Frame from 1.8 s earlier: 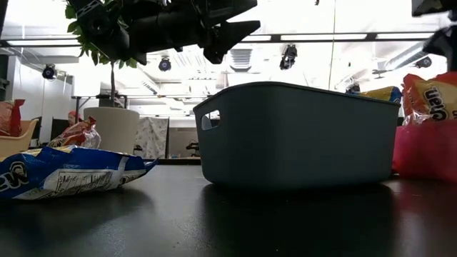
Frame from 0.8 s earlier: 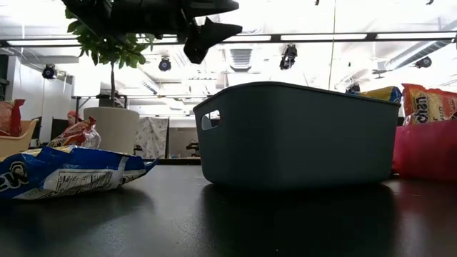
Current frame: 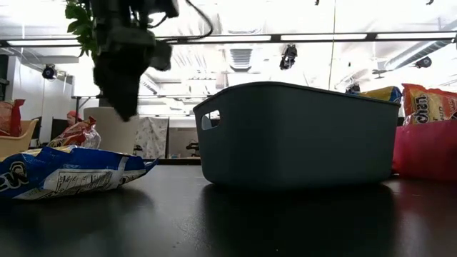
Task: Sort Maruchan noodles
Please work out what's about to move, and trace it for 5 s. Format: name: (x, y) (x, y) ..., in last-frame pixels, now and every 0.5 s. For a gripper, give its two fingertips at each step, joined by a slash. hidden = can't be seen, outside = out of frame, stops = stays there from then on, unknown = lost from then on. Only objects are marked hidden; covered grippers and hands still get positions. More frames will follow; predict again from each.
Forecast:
red Maruchan noodle packet: (73, 145) (73, 145) (74, 147) (87, 150) (120, 151) (122, 151) (122, 151) (121, 152) (124, 154) stops
left gripper: (126, 121)/(135, 116) (102, 129)/(92, 124) (84, 145)/(75, 138) (98, 149)/(94, 145) (135, 133)/(140, 130) (96, 143)/(101, 141) (91, 139)/(96, 136) (85, 153)/(91, 150) (89, 155)/(95, 152) stops
right gripper: outside outside outside (287, 4)/(290, 2) (270, 23)/(271, 18) (231, 54)/(231, 49) (179, 84)/(183, 91) (146, 103)/(156, 119) (121, 129)/(143, 143) (120, 135)/(146, 148) (119, 140)/(149, 153)

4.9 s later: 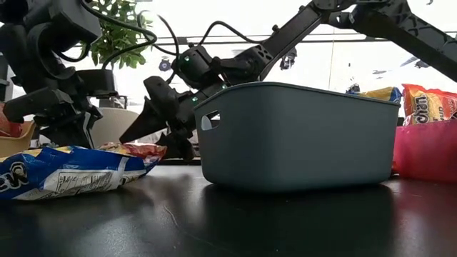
red Maruchan noodle packet: (124, 158) (125, 158) (129, 158) (133, 151) (140, 143) (141, 107) (164, 75) (167, 65) (164, 64) (161, 64) (140, 58)
left gripper: (89, 157)/(96, 154) (91, 157)/(98, 154) (96, 156)/(103, 153) (107, 137)/(112, 134) (116, 98)/(121, 95) (122, 64)/(128, 59) (133, 52)/(129, 37) (131, 54)/(136, 37) (131, 62)/(144, 42) (138, 55)/(149, 43) (123, 38)/(129, 33)
right gripper: (120, 140)/(149, 153) (119, 140)/(149, 153) (119, 146)/(133, 153) (127, 138)/(137, 144) (138, 131)/(145, 136) (145, 94)/(151, 99) (169, 62)/(174, 67) (173, 54)/(178, 59) (172, 52)/(177, 57) (172, 52)/(178, 58) (181, 47)/(190, 58)

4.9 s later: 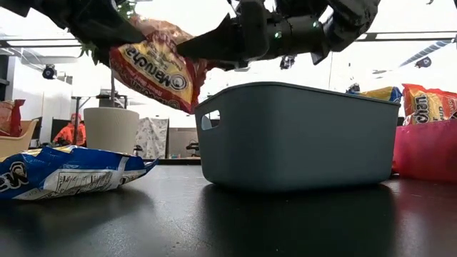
red Maruchan noodle packet: (158, 65) (68, 30) hidden hidden hidden hidden hidden hidden hidden hidden hidden
left gripper: (140, 44)/(146, 39) (53, 13)/(57, 11) outside outside outside outside outside (41, 17)/(41, 10) (39, 38)/(43, 32) (38, 64)/(46, 58) (31, 65)/(40, 61)
right gripper: (176, 49)/(186, 60) (200, 39)/(208, 48) (212, 33)/(214, 43) (215, 30)/(210, 44) (215, 33)/(208, 48) (214, 36)/(206, 51) (214, 37)/(206, 53) (214, 37)/(206, 53) (214, 39)/(206, 55) (216, 41)/(207, 57) (216, 42)/(208, 59)

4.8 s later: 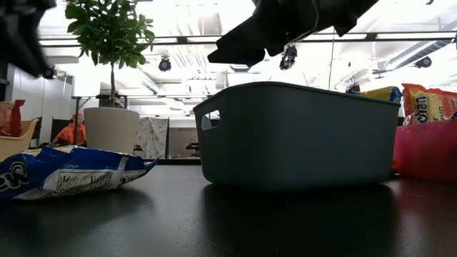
blue Maruchan noodle packet: (63, 173) (63, 173) (63, 173) (67, 172) (96, 168) (101, 167) (111, 164) (120, 163) (132, 163) stops
left gripper: (37, 78)/(47, 73) (24, 51)/(33, 47) (59, 36)/(72, 31) (71, 147)/(83, 140) (119, 124)/(128, 118) (105, 148)/(120, 141) (112, 161)/(128, 151) (123, 158)/(135, 148) (145, 148)/(151, 142) (142, 132)/(150, 125) (119, 133)/(129, 127)
right gripper: (216, 42)/(208, 58) (216, 42)/(209, 59) (234, 60)/(224, 78) (252, 66)/(243, 85) (247, 61)/(237, 83) (240, 54)/(232, 76) (240, 54)/(231, 76) (237, 59)/(233, 79) (230, 77)/(239, 88) (225, 76)/(229, 91) (217, 80)/(230, 92)

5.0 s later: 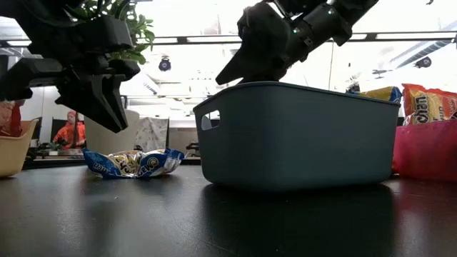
blue Maruchan noodle packet: (133, 163) (133, 163) (133, 163) (134, 163) (137, 163) (141, 161) (141, 159) (141, 157) (140, 155) (139, 154) (144, 130)
left gripper: (117, 133)/(128, 127) (115, 145)/(124, 139) (111, 158)/(118, 155) (111, 161)/(117, 158) (114, 162)/(120, 159) (120, 163)/(126, 160) (120, 163)/(126, 160) (121, 163)/(127, 160) (121, 164)/(127, 160) (121, 166)/(126, 161) (121, 130)/(127, 127)
right gripper: (216, 81)/(230, 92) (202, 80)/(225, 93) (177, 116)/(196, 130) (169, 138)/(188, 152) (170, 143)/(189, 157) (166, 142)/(186, 156) (157, 138)/(179, 152) (148, 135)/(171, 148) (143, 134)/(163, 145) (145, 136)/(154, 142) (151, 111)/(158, 116)

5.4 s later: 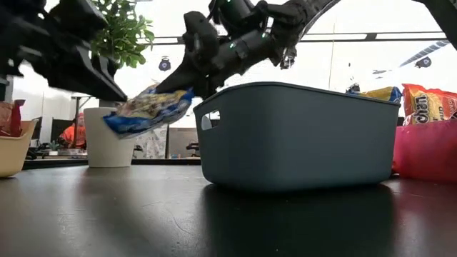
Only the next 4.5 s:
blue Maruchan noodle packet: (149, 111) (239, 69) (287, 70) (269, 71) (254, 71) (240, 70) (229, 70) stops
left gripper: (121, 102)/(128, 99) (121, 76)/(127, 71) (126, 86)/(131, 81) (127, 84)/(133, 80) (130, 78)/(136, 74) (133, 72)/(138, 66) (135, 66)/(140, 61) (135, 65)/(140, 60) (137, 65)/(142, 60) (140, 67)/(146, 61)
right gripper: (155, 91)/(161, 96) (235, 49)/(243, 54) (260, 71)/(270, 71) (240, 57)/(251, 59) (229, 47)/(240, 47) (220, 37)/(232, 36) (216, 30)/(228, 27) (234, 27)/(243, 28) (248, 29)/(257, 34) (251, 43)/(263, 54)

